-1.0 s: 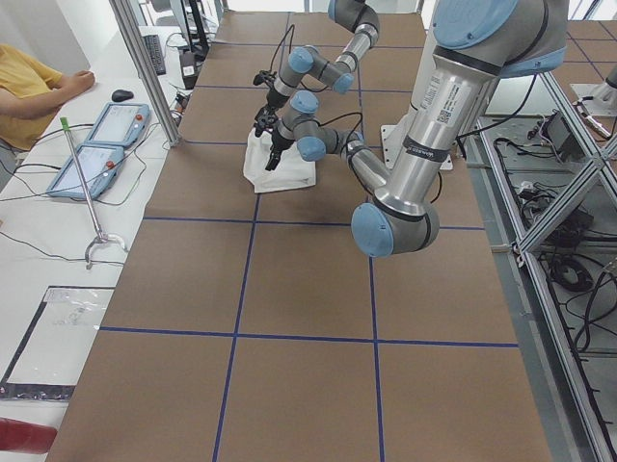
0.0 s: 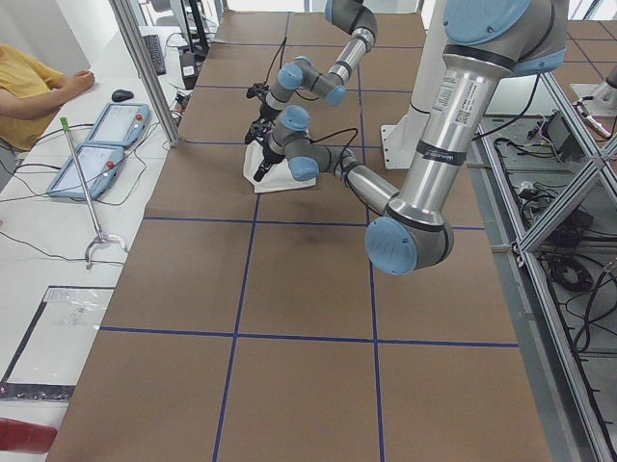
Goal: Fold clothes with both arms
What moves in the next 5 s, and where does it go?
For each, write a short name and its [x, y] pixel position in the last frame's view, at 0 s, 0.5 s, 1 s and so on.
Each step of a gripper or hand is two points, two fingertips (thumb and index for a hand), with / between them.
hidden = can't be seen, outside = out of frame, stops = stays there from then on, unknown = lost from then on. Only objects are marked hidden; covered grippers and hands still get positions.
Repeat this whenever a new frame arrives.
robot's left gripper: [257, 180]/[269, 163] [257, 181]/[268, 164] [257, 182]/[268, 165] [258, 182]/[269, 164] [254, 182]/[262, 164] [248, 183]/[254, 167] [240, 187]/[246, 171] [225, 193]/[231, 177] [231, 179]/[243, 163] [236, 205]/[257, 189] [254, 285]/[273, 258]
robot's right gripper: [252, 138]/[260, 132] [254, 136]/[256, 134] [248, 129]/[248, 129] [240, 132]/[247, 126] [238, 123]/[247, 112] [247, 116]/[254, 105] [248, 116]/[255, 105] [250, 116]/[257, 105] [261, 96]/[264, 85] [281, 39]/[279, 28] [304, 8]/outside

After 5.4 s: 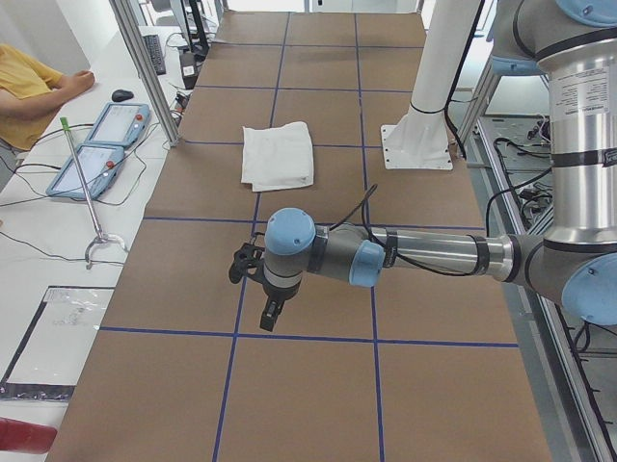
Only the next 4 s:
person's hand: [89, 73]/[94, 78] [89, 73]/[94, 78] [89, 73]/[94, 78] [87, 71]/[92, 76] [78, 63]/[83, 67] [70, 54]/[74, 57] [72, 57]/[76, 60] [77, 64]/[82, 66] [83, 70]/[88, 73]
robot's left gripper: [270, 324]/[284, 292] [297, 347]/[305, 312] stops

